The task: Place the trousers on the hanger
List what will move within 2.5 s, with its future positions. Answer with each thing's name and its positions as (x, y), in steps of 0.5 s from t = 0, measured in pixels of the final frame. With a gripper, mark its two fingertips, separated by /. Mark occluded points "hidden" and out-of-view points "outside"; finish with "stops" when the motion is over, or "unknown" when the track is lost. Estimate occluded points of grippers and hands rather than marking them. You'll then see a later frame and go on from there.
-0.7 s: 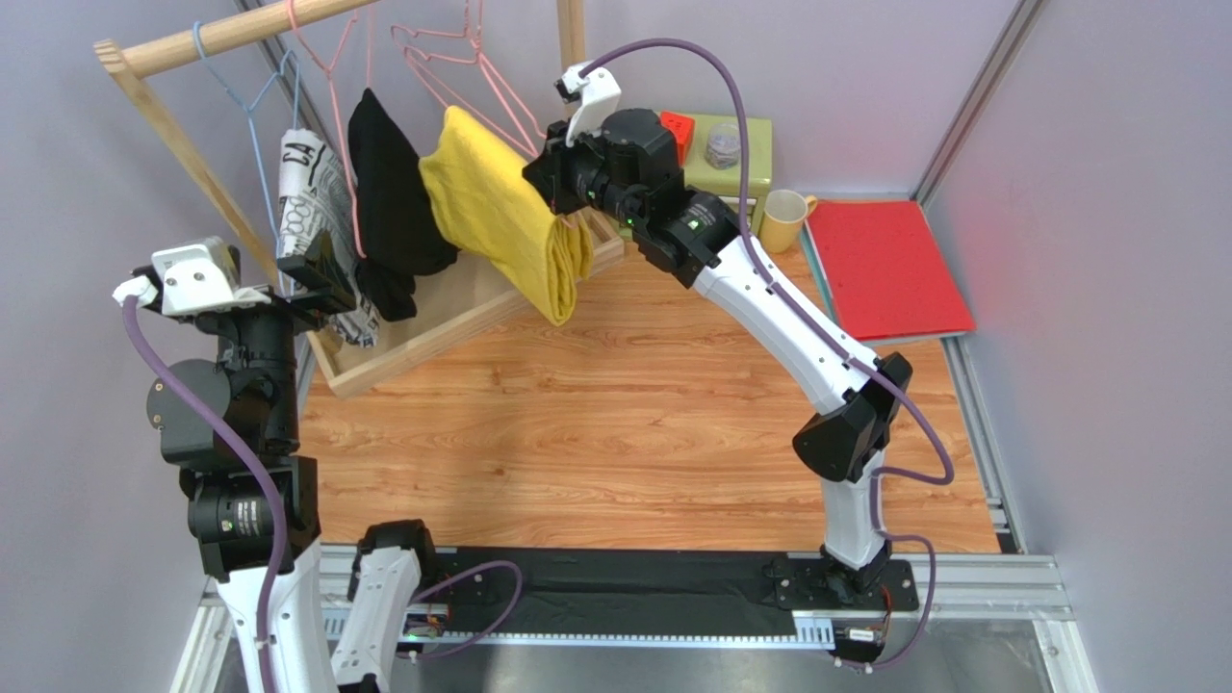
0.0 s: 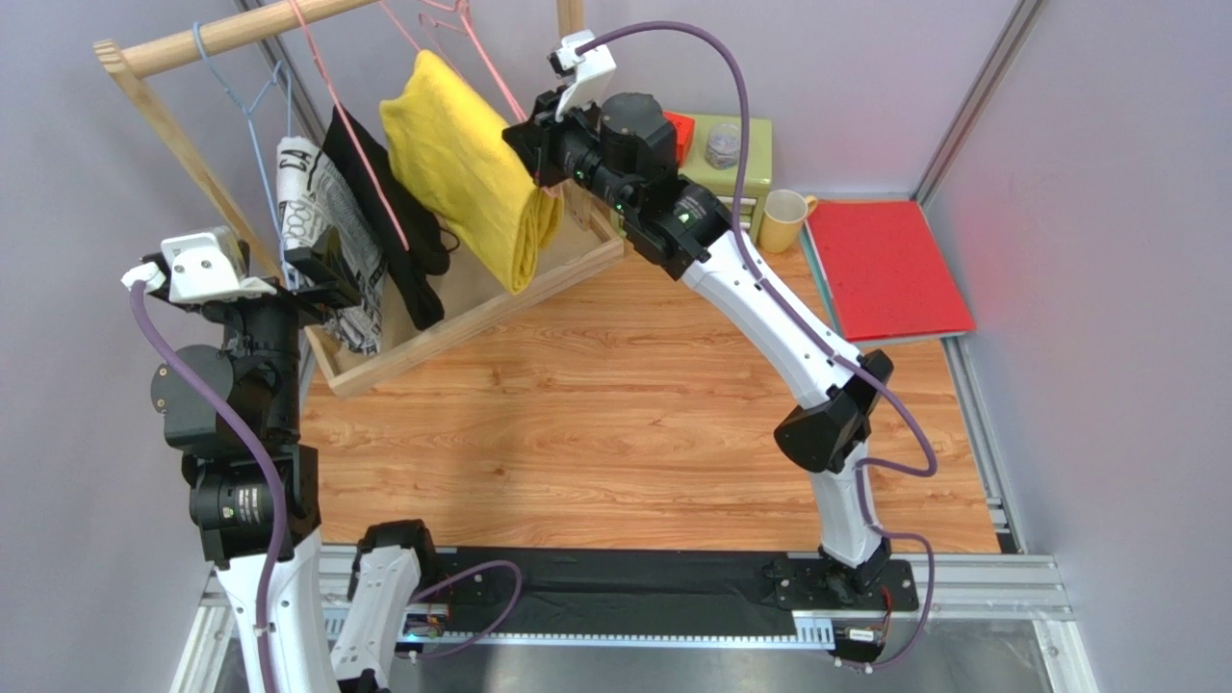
yellow trousers: (470, 169) (445, 183) (450, 177) (459, 180) (458, 179) (451, 164)
pink wire hanger: (472, 81) (435, 100) (440, 95) stops
robot's left gripper: (249, 236)/(329, 222) (250, 236)/(329, 222) (247, 237)/(327, 222) (245, 235)/(327, 222) (303, 208)/(380, 218) (478, 289)/(521, 319)
robot's right gripper: (509, 131)/(510, 131) (473, 154)/(473, 154) (474, 140)/(474, 139) (455, 118)/(492, 100) (505, 118)/(566, 73) (726, 215)/(789, 181)

